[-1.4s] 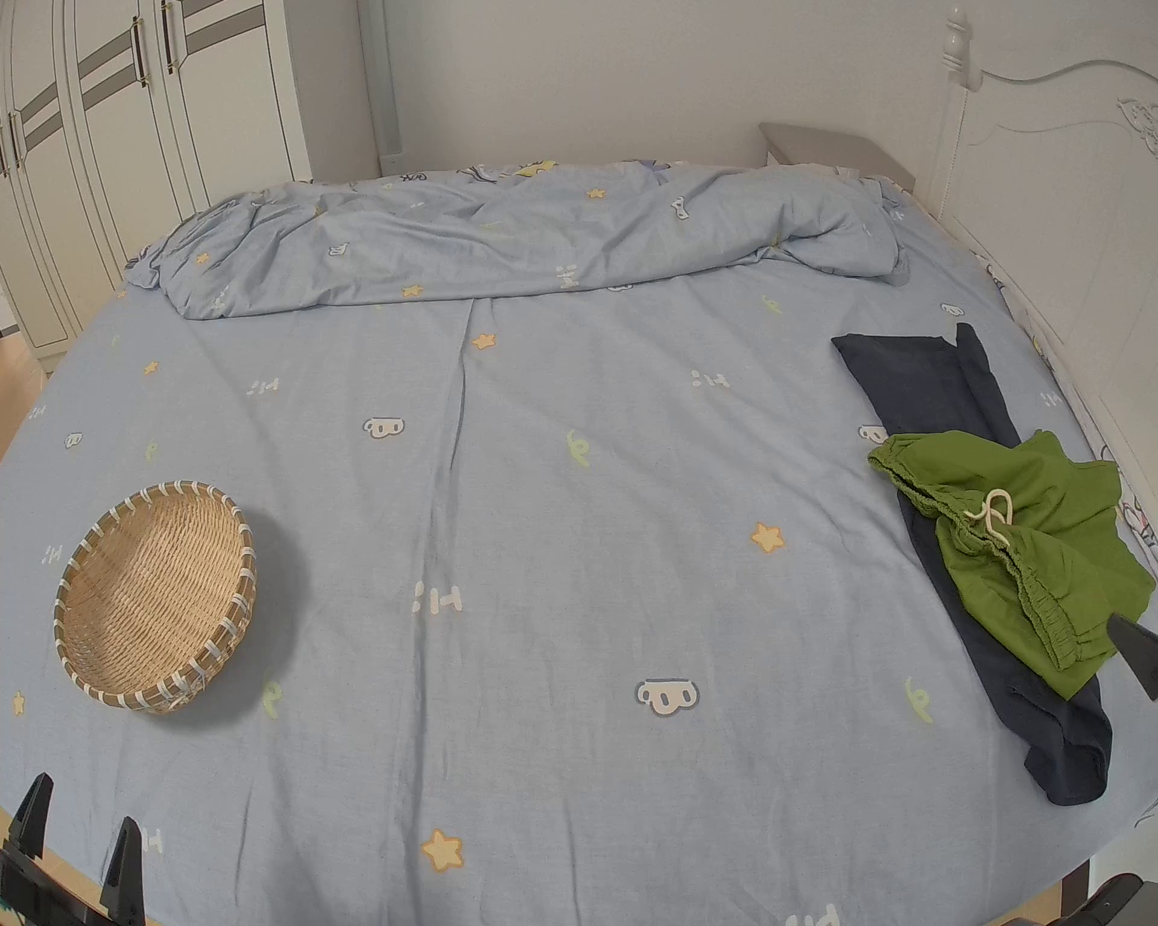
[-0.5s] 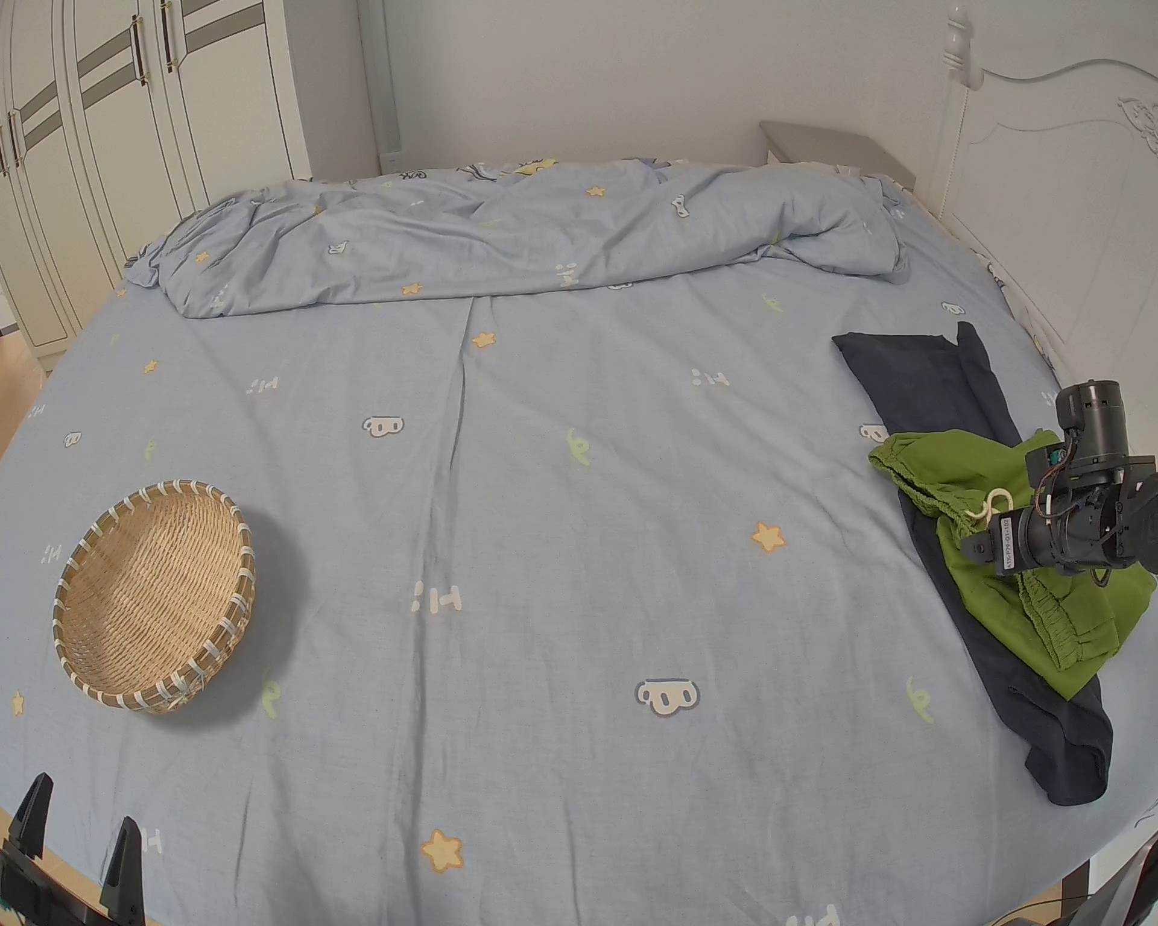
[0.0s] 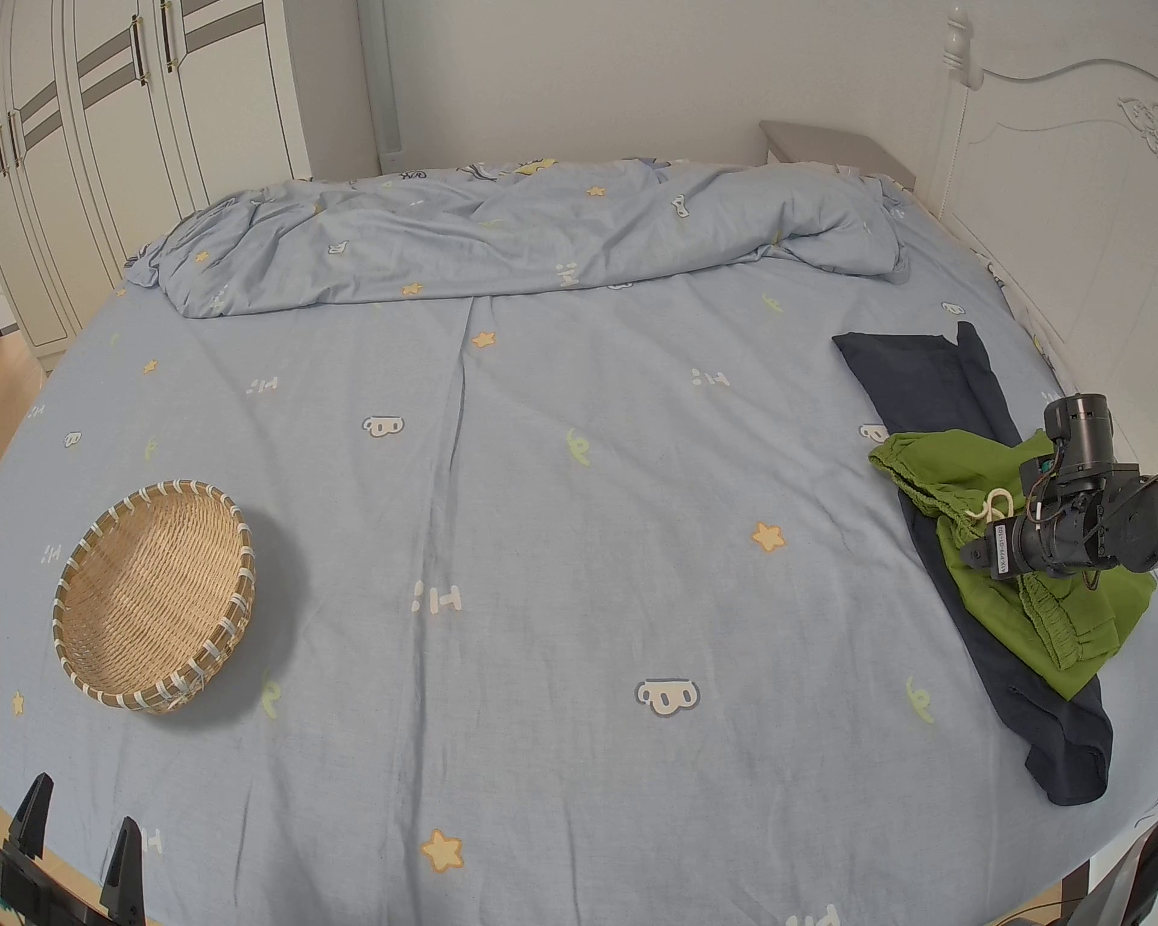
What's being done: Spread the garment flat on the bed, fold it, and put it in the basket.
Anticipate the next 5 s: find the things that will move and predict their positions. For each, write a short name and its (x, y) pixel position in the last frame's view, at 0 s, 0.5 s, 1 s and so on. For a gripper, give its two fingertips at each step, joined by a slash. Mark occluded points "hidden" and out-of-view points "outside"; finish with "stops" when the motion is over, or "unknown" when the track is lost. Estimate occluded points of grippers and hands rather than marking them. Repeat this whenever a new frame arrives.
green drawstring shorts: (1031, 543) (1033, 544) (1034, 546) (1035, 548) (1008, 590) (885, 626) (705, 636) (656, 661) (645, 670) stops
robot's left gripper: (48, 772)/(131, 818) (48, 772)/(131, 817) (48, 772)/(131, 817) (48, 772)/(131, 817) (48, 772)/(131, 817) (48, 772)/(131, 817) (48, 772)/(131, 817) (48, 772)/(131, 817) (48, 772)/(132, 818) (46, 769)/(131, 817) (23, 693)/(55, 764)
robot's right gripper: (966, 551)/(1037, 533) (957, 550)/(1024, 534) (978, 541)/(985, 540) (992, 524)/(1001, 523) (933, 551)/(942, 551) (787, 559)/(798, 557) (552, 428)/(569, 429) (456, 490)/(511, 489) (443, 578)/(560, 563) (710, 579)/(800, 579) (813, 586)/(888, 593)

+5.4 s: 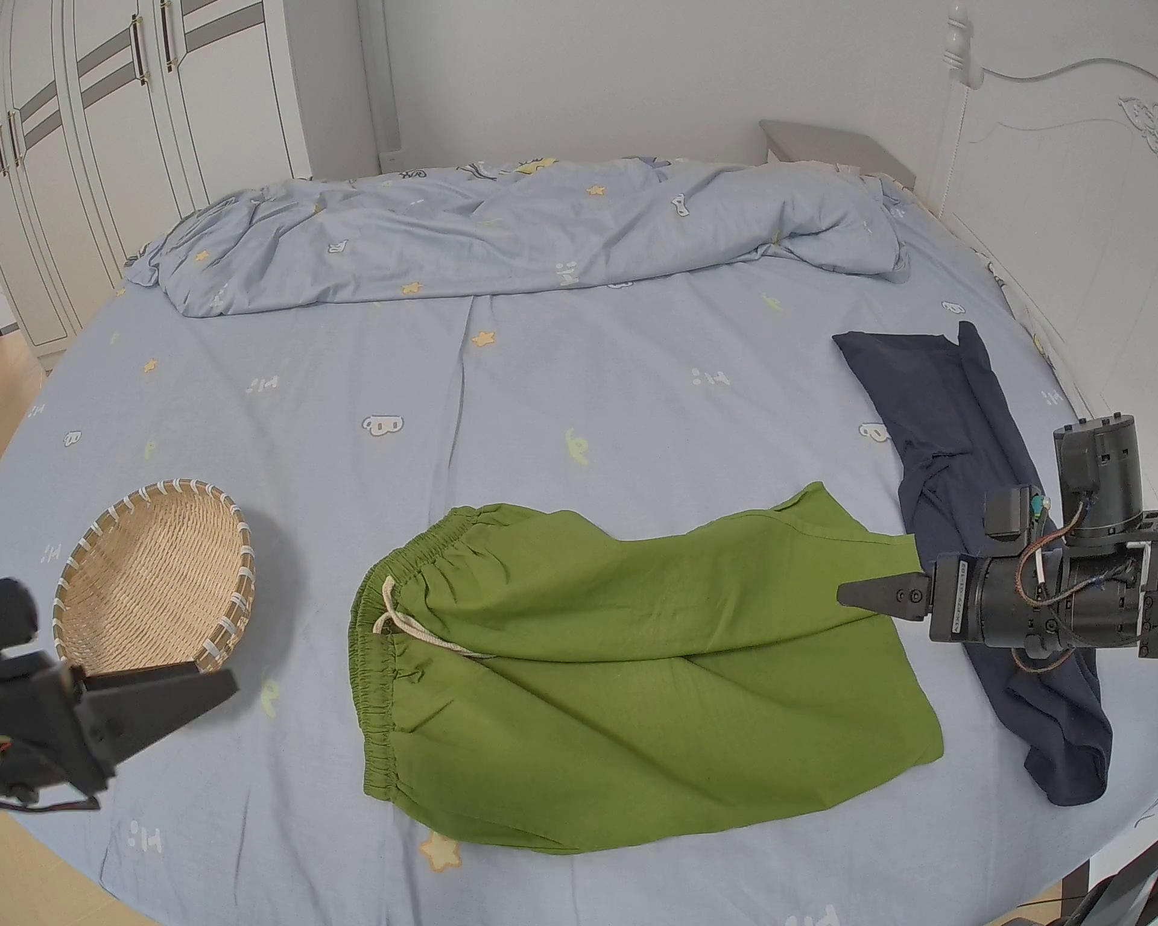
green drawstring shorts: (642, 671) (642, 671) (642, 671) (642, 671) (639, 682) (637, 687) (636, 687) (631, 687) (617, 687) stops
robot's left gripper: (190, 660)/(222, 678) (295, 671)/(335, 668) (334, 683)/(375, 678) (376, 683)/(418, 681) (395, 759)/(439, 766) (389, 792)/(434, 800) (396, 805)/(439, 813) (387, 795)/(391, 795) (339, 787)/(343, 787) stops
robot's right gripper: (841, 594)/(912, 602) (851, 610)/(920, 615) (847, 624)/(916, 627) (846, 626)/(916, 628) (843, 631)/(913, 632) (838, 640)/(909, 638) (834, 645)/(905, 642) (834, 649)/(905, 646) (895, 658)/(949, 679) (881, 746)/(930, 762) (866, 750)/(910, 769)

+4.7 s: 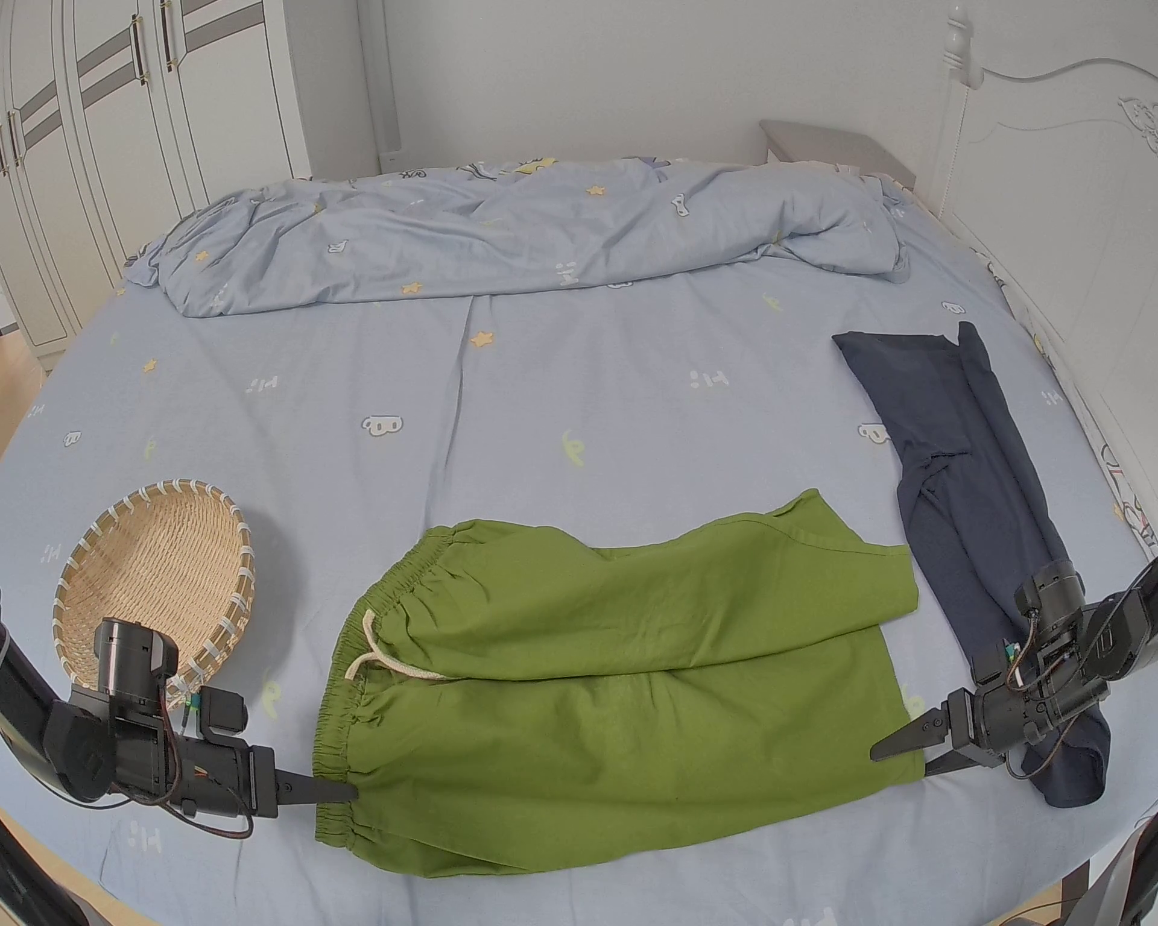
green drawstring shorts: (615, 689) (614, 688) (614, 687) (613, 699) (612, 714) (614, 734) (616, 753) (617, 765) stops
robot's left gripper: (349, 788)/(354, 788) (344, 786)/(349, 785) (343, 785)/(348, 785) (343, 785)/(347, 784) (326, 818)/(331, 817) (305, 860)/(310, 860) (317, 876)/(323, 877) (295, 878)/(348, 883) (262, 710)/(311, 687) (328, 546)/(380, 511) (389, 588)/(442, 557)
robot's right gripper: (872, 755)/(918, 772) (865, 748)/(907, 768) (866, 740)/(902, 763) (888, 755)/(890, 757) (905, 782)/(909, 783) (916, 844)/(920, 844) (908, 856)/(912, 856) (883, 861)/(938, 855) (919, 713)/(969, 717) (910, 589)/(960, 602) (901, 601)/(951, 613)

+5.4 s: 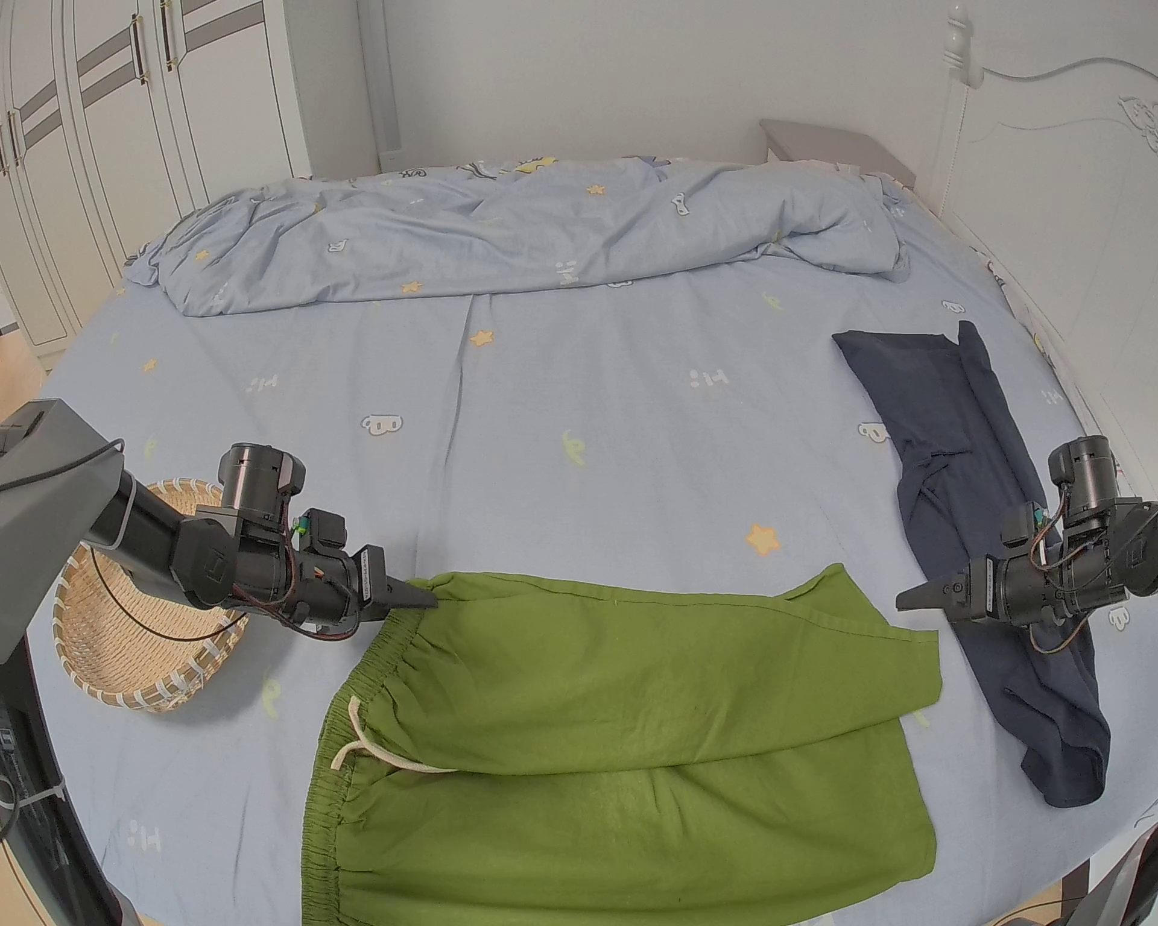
robot's left gripper: (422, 605)/(436, 598) (413, 588)/(418, 585) (395, 581)/(401, 578) (404, 594)/(410, 591) (402, 592)/(407, 589) (401, 592)/(406, 589) (389, 597)/(395, 595) (398, 620)/(404, 618) (379, 628)/(429, 614) (378, 627)/(436, 611) (401, 618)/(406, 616)
robot's right gripper: (899, 603)/(950, 616) (906, 598)/(955, 613) (901, 613)/(949, 629) (888, 613)/(933, 630) (890, 616)/(917, 625) (904, 624)/(907, 625) (926, 588)/(928, 589) stops

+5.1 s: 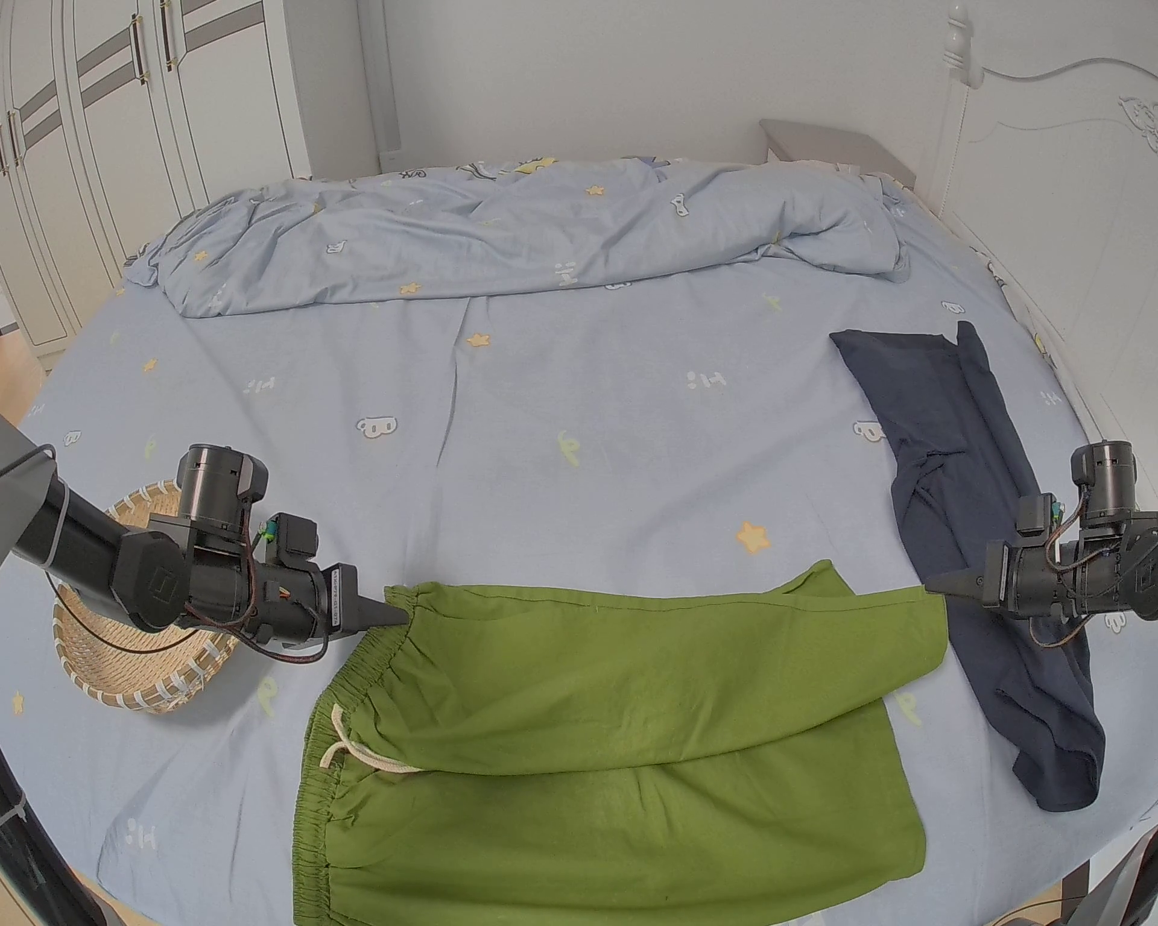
green drawstring shorts: (610, 760) (608, 736) (601, 710) (606, 700) (607, 699) (605, 690) (603, 679) (601, 665) (601, 662) (601, 667) (601, 675)
robot's left gripper: (400, 616)/(406, 614) (361, 566)/(366, 564) (334, 541)/(339, 539) (336, 547)/(341, 545) (333, 542)/(338, 541) (330, 523)/(335, 521) (317, 502)/(322, 500) (311, 500)/(316, 498) (314, 495)/(318, 493) (312, 503)/(346, 490) (298, 502)/(352, 482)
robot's right gripper: (929, 585)/(932, 586) (920, 532)/(923, 533) (892, 459)/(896, 460) (951, 431)/(953, 431) (902, 440)/(905, 441) (836, 391)/(840, 391) (790, 381)/(795, 381) (782, 376)/(787, 376) (780, 380)/(785, 380) (757, 393)/(798, 393) (768, 389)/(833, 391)

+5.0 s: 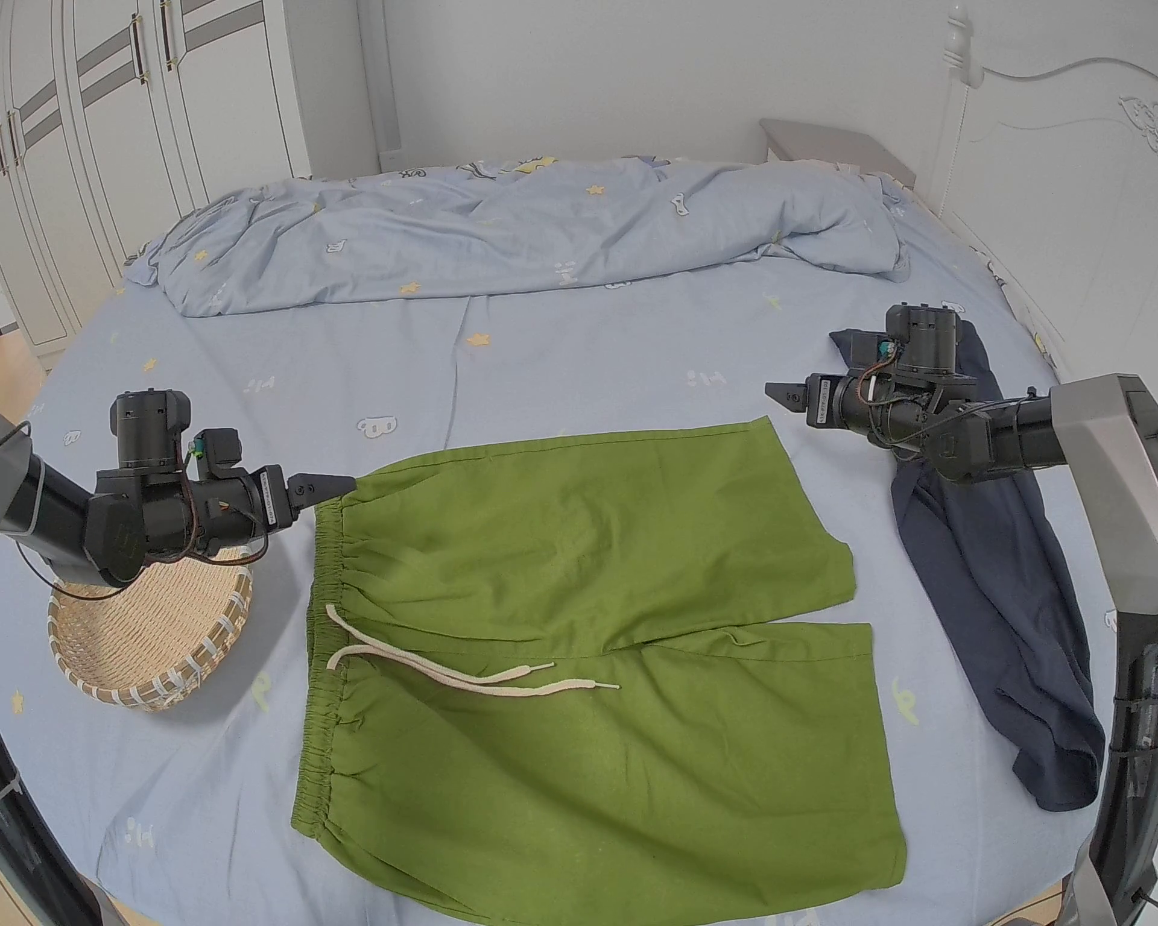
robot's left gripper: (298, 502)/(352, 482) (288, 609)/(343, 590) (289, 821)/(340, 807) (305, 837)/(356, 823) (312, 810)/(362, 795) (319, 814)/(324, 812) (287, 816)/(292, 816) (281, 810)/(285, 810) stops
robot's right gripper: (768, 389)/(833, 391) (819, 490)/(884, 500) (856, 586)/(919, 591) (869, 578)/(930, 581) (869, 579)/(931, 582) (869, 582)/(931, 584) (873, 698)/(933, 692) (861, 835)/(915, 818) (843, 874)/(894, 856) (825, 894)/(868, 876) (826, 903)/(861, 887)

